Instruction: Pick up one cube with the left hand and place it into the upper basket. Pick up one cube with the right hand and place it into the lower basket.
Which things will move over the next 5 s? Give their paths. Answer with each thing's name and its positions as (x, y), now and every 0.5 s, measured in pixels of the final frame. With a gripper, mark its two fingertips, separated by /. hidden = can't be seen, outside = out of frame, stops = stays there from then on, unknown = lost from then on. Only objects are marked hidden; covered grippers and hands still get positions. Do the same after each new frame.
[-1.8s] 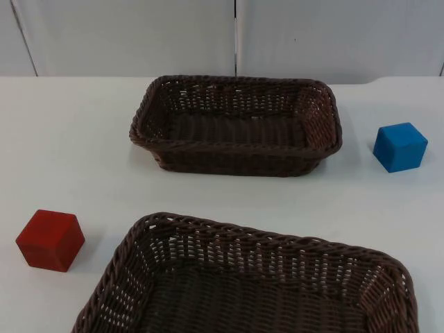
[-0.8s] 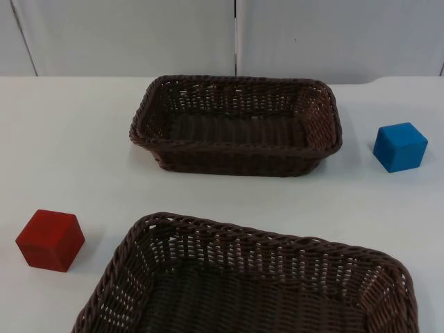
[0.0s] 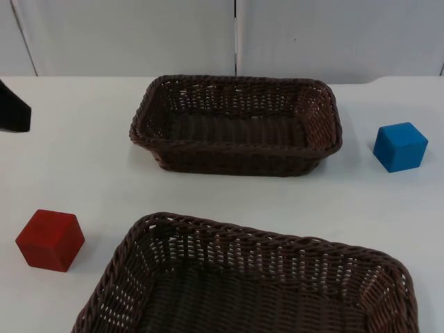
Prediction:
red cube: (51, 240) (51, 240) (51, 240) (51, 240) (51, 240) (51, 240) (44, 216) (33, 177) (20, 148) (17, 151) (18, 147)
robot's left gripper: outside/(6, 121) outside/(58, 122) (15, 159)/(83, 163) (20, 204)/(86, 208) (24, 233)/(88, 237) (26, 245)/(89, 249) (38, 242)/(73, 244) (25, 183)/(62, 185) (7, 146)/(47, 148) (4, 149)/(45, 151) (4, 150)/(44, 153)

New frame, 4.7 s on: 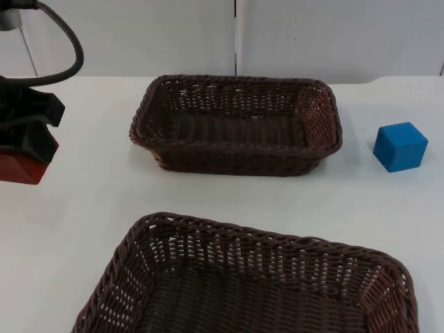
red cube: (16, 153) (20, 144) (59, 104) (126, 82) (161, 72) (209, 88) (210, 114) (214, 116) stops
robot's left gripper: (3, 152)/(44, 154) (7, 144)/(47, 146) (54, 105)/(89, 105) (122, 83)/(152, 83) (160, 72)/(187, 71) (206, 87)/(231, 88) (208, 112)/(232, 112) (207, 118)/(235, 118) (202, 89)/(241, 89) (199, 31)/(241, 29) (194, 22)/(238, 19)

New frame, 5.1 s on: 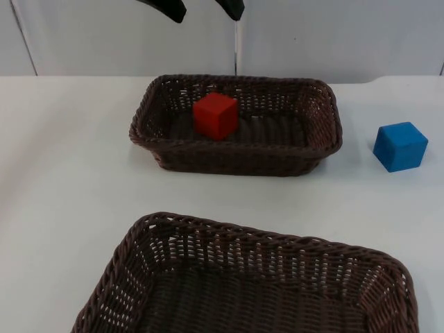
robot's left gripper: (193, 16)/(237, 13) (169, 29)/(217, 27) (114, 8)/(169, 11) outside outside outside outside outside outside outside outside

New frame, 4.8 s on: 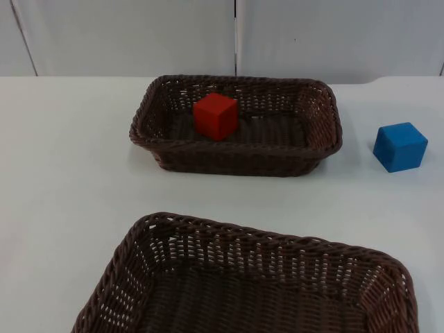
robot's right gripper: outside outside outside (404, 112)/outside (384, 127)/(436, 120) (372, 151)/(421, 145) (383, 159)/(410, 155) (413, 105)/(443, 101) outside outside outside

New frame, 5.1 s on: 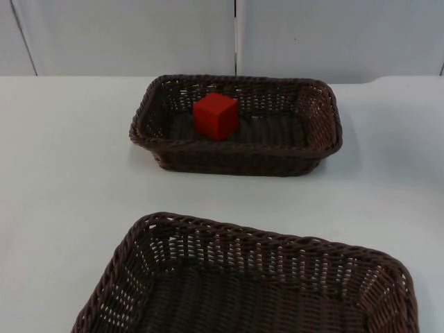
blue cube: hidden hidden (366, 87) (318, 117) (284, 169) (270, 244) (264, 297) (264, 319) (270, 323) (275, 322) (275, 322)
robot's right gripper: outside (409, 73)/outside (325, 111)/(358, 92) (282, 144)/(313, 117) (258, 187)/(287, 156) (247, 271)/(271, 237) (244, 323)/(264, 287) outside/(263, 309) outside/(267, 312) outside/(267, 312) (203, 216)/(238, 175)

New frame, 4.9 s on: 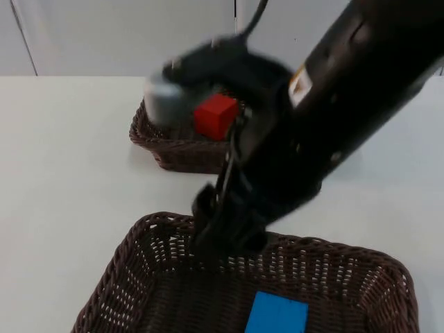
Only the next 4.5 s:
robot's right gripper: (204, 242)/(239, 201) (210, 151)/(248, 109) (254, 108)/(293, 64) (393, 154)/(419, 95) outside outside outside outside outside outside

